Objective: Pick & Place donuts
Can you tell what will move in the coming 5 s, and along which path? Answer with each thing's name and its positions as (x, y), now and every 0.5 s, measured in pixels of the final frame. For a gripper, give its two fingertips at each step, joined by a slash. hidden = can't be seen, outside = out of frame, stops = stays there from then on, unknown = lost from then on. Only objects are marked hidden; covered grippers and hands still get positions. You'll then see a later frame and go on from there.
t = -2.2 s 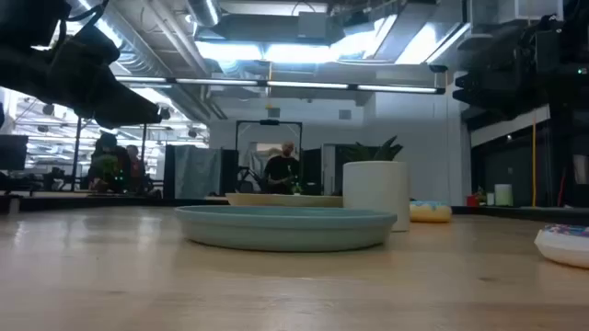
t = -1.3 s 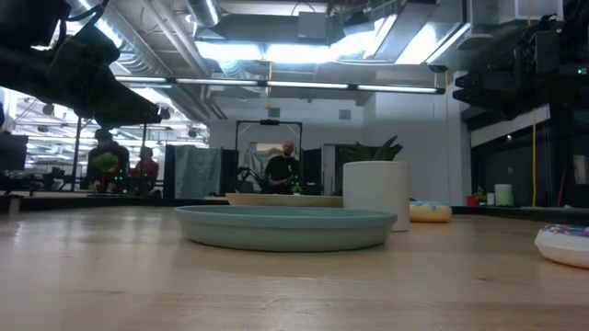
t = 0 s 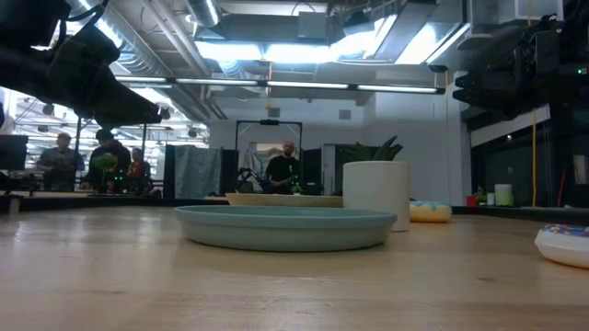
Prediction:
robot's left gripper: (160, 116)/(157, 110) (160, 116)/(157, 110) (160, 116)/(157, 110) (160, 116)/(157, 110) (160, 116)/(157, 110) (160, 116)/(157, 110) (160, 116)/(157, 110) (160, 116)/(157, 110) (160, 109)/(156, 102) (156, 87)/(152, 76) (156, 86)/(152, 76)
robot's right gripper: (454, 85)/(452, 97) (454, 85)/(452, 97) (454, 86)/(452, 97) (454, 64)/(454, 80) (444, 2)/(446, 20) outside outside (382, 1)/(399, 6) (379, 42)/(398, 45) (381, 97)/(399, 98) (400, 122)/(419, 121)

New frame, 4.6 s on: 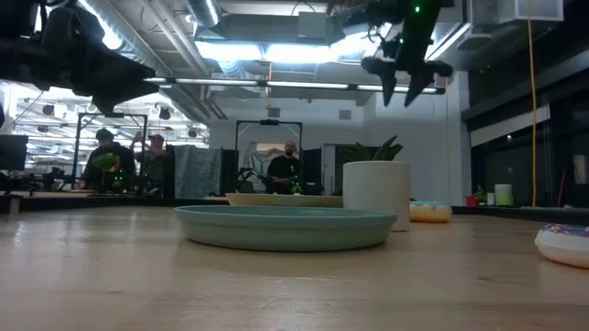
purple frosted donut with sprinkles: hidden hidden hidden hidden hidden hidden hidden hidden hidden (422, 207) (419, 195)
robot's right gripper: (387, 107)/(406, 107) (405, 127)/(424, 125) (413, 150)/(431, 147) (414, 178)/(434, 178) (407, 196)/(428, 196) (409, 197)/(426, 193) (412, 210)/(427, 204) (413, 214)/(428, 207) (418, 212)/(425, 209) (421, 208)/(424, 207) (420, 190)/(422, 189)

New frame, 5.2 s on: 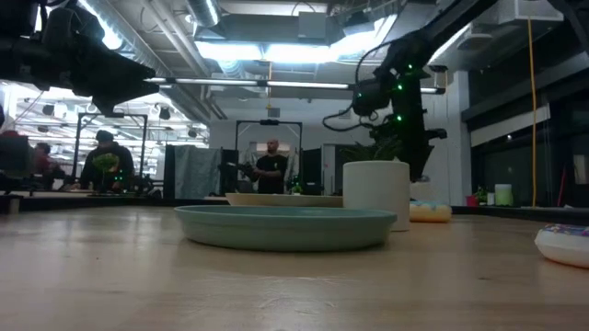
purple frosted donut with sprinkles: (416, 188) (388, 158) (375, 135) (375, 107) (376, 79) (366, 51) (359, 34) hidden hidden hidden (325, 16)
robot's right gripper: (413, 180)/(415, 179) (386, 156)/(387, 155) (370, 131)/(371, 130) (372, 101)/(374, 101) (376, 76)/(378, 76) (364, 51)/(366, 52) (359, 18)/(360, 20) outside outside outside (322, 5)/(323, 9)

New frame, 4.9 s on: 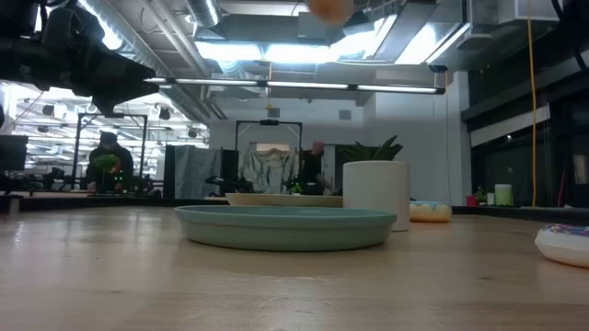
purple frosted donut with sprinkles: (331, 6) (299, 57) (267, 108) (247, 159) (229, 186) (222, 204) (224, 213) (232, 215) stops
robot's right gripper: outside (289, 41)/(290, 45) (260, 106)/(262, 108) (242, 158)/(244, 159) (228, 187)/(230, 187) (219, 206)/(221, 206) (220, 214)/(225, 213) (216, 209)/(228, 207) (209, 184)/(221, 186) (212, 136)/(225, 141) (219, 106)/(230, 114)

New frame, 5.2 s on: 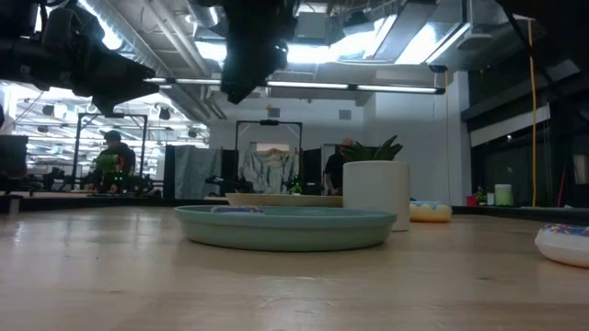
robot's right gripper: (229, 96)/(236, 105) (311, 83)/(314, 90) (372, 77)/(380, 85) (420, 80)/(431, 89) (460, 109)/(472, 115) (487, 116)/(499, 123) (503, 125)/(518, 133) (530, 128)/(547, 137) (571, 137)/outside outside outside

